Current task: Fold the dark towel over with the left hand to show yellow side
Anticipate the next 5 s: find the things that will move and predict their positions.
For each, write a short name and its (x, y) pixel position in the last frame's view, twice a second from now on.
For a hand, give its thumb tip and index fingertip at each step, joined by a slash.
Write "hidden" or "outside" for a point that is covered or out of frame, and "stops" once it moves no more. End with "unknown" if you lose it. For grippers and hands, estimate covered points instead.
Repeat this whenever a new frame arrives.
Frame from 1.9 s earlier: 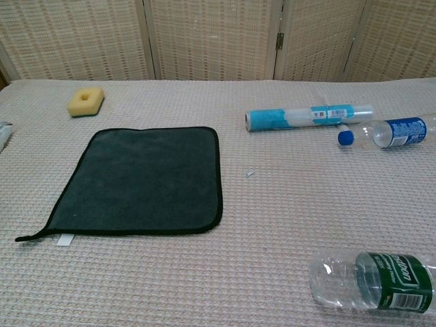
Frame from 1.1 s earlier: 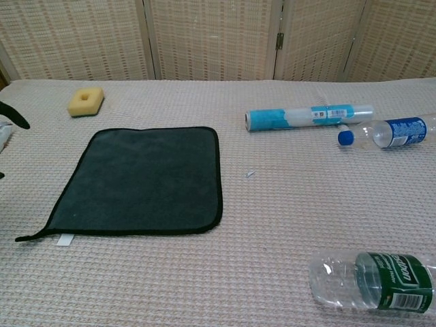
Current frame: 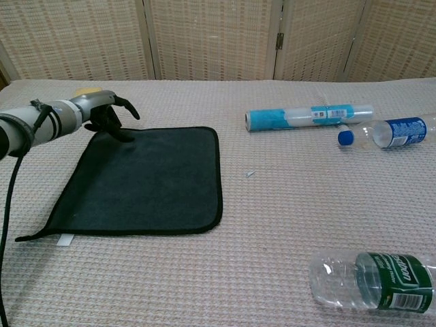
dark and yellow towel: (142, 183) (142, 183) (142, 183) (142, 183) (142, 182) (142, 181) (143, 183) (139, 192) (137, 197) stops
five-fingered robot hand: (133, 140)/(139, 119) (139, 127)/(144, 120) (136, 133)/(143, 125) (140, 138)/(144, 131) (137, 133)/(136, 125) (138, 136)/(140, 127) (136, 154)/(142, 144) (123, 182)/(129, 173) (117, 204)/(124, 193) (112, 208)/(122, 196) (99, 211)/(110, 198)

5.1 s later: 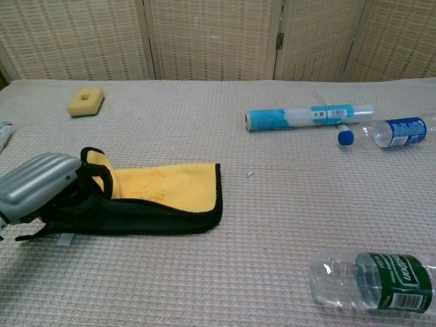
five-fingered robot hand: (97, 212)/(108, 198) (93, 222)/(127, 178) (87, 202)/(116, 159) (68, 185)/(90, 152) (66, 181)/(84, 150) (72, 180)/(86, 159) (76, 183)/(83, 169) (65, 192)/(68, 180) (58, 215)/(64, 202) (51, 223)/(56, 212) (56, 230)/(59, 219)

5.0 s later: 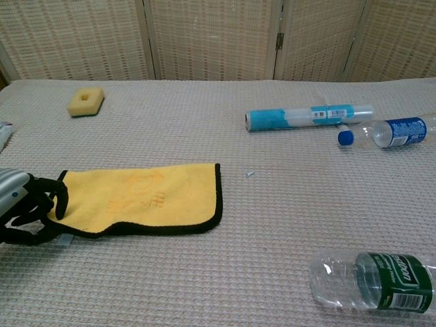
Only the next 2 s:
five-fingered robot hand: (56, 230)/(59, 219) (48, 214)/(72, 169) (33, 188)/(62, 161) (20, 166)/(44, 134) outside

